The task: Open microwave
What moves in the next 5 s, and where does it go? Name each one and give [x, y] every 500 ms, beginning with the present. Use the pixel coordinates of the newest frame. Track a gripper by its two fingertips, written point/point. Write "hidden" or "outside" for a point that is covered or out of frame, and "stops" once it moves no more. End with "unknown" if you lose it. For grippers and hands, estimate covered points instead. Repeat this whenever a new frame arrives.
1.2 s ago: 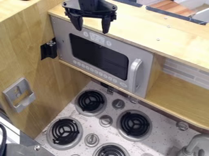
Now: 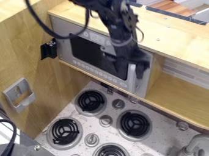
gray microwave door: [101, 57] [101, 57] [101, 57] [101, 58] [99, 60] [98, 62] [94, 65] stops
black robot gripper: [118, 72]/[139, 78] [119, 73]/[140, 81] [121, 74]/[141, 83] [120, 75]/[137, 86] [116, 77]/[131, 88] [111, 81]/[126, 91] [102, 89]/[120, 98] [98, 92]/[119, 100] [94, 76]/[119, 84] [114, 55]/[140, 65] [123, 61]/[147, 70]

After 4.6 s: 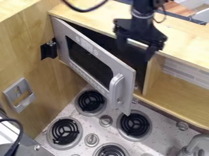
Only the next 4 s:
gray microwave door: [94, 66] [93, 67] [86, 70] [71, 77] [56, 85] [49, 86] [47, 86] [50, 86] [54, 85]
black robot gripper: [121, 50]/[147, 61] [124, 64]/[148, 73] [116, 74]/[139, 82] [90, 82]/[115, 86] [65, 89]/[91, 90] [57, 89]/[83, 91] [57, 86]/[82, 88] [67, 75]/[94, 79] [78, 65]/[105, 71]

